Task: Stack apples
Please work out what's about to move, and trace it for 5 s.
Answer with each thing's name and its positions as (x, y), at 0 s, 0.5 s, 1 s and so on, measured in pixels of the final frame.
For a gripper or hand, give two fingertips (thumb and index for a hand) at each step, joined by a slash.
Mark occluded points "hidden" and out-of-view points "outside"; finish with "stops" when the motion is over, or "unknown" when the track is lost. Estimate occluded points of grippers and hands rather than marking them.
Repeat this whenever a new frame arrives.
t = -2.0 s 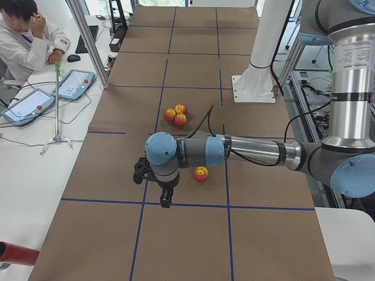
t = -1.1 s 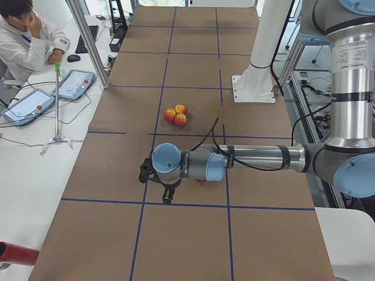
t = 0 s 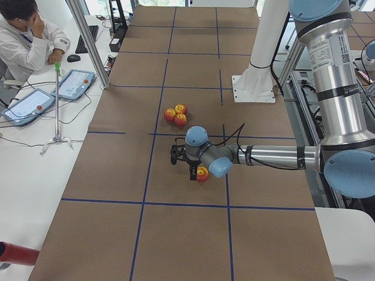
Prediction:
red and yellow apple: (201, 174) (201, 174) (201, 174) (200, 169) (198, 159) (195, 149) (188, 135) (180, 121) (174, 108) stops
robot gripper: (193, 180)/(193, 172) (195, 182)/(196, 174) (198, 184)/(198, 176) (198, 179)/(198, 171) (196, 169)/(196, 161) (193, 158)/(194, 151) (186, 143)/(187, 136) (179, 128)/(179, 122) (174, 115)/(174, 109) stops
hand on the left: (31, 19)/(35, 14) (31, 19)/(36, 14) (32, 19)/(36, 14) (31, 19)/(35, 14) (30, 19)/(33, 13) (29, 18)/(32, 13) (29, 18)/(32, 13) (29, 18)/(32, 12) (29, 18)/(32, 13) (28, 19)/(29, 15) (26, 20)/(26, 16)

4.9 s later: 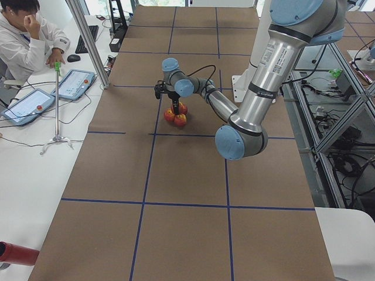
robot gripper: (176, 115)/(176, 109) (177, 115)/(177, 110) (172, 118)/(172, 113) (166, 122)/(166, 116) (159, 126)/(159, 120) (158, 159)/(158, 152) (158, 193)/(158, 185) (156, 196)/(157, 188) (155, 199)/(156, 191) (154, 200)/(156, 191) (156, 196)/(157, 188)
hand on the left: (26, 20)/(27, 16) (24, 20)/(24, 16) (22, 20)/(21, 17) (21, 21)/(20, 17) (19, 21)/(19, 17) (19, 21)/(19, 17) (19, 20)/(19, 16) (19, 20)/(19, 16) (19, 20)/(19, 16) (22, 20)/(21, 17) (23, 20)/(24, 16)

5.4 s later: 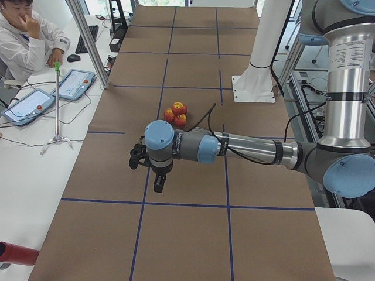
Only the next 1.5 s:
robot gripper: (158, 192)/(159, 184) (164, 202)/(164, 194) (168, 207)/(168, 199) (169, 208)/(169, 200)

